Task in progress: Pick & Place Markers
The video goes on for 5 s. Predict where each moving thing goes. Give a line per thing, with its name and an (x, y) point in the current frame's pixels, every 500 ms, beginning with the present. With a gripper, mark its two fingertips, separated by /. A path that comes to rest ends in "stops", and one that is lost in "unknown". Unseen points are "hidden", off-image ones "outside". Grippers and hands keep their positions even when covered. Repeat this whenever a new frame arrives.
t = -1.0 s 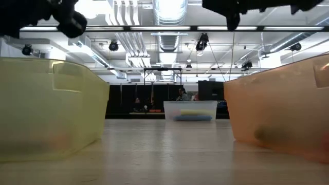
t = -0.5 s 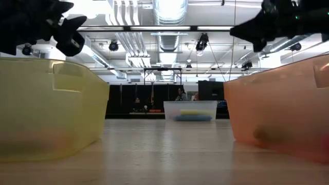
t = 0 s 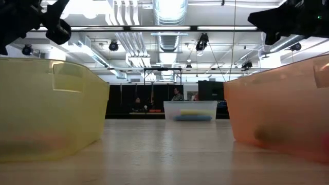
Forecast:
robot's left gripper: outside (72, 13)/(61, 1) (74, 24)/(64, 14) (74, 43)/(65, 34) stops
robot's right gripper: (247, 17)/(245, 19) (255, 27)/(253, 29) (256, 47)/(254, 48) (257, 54)/(255, 56) stops

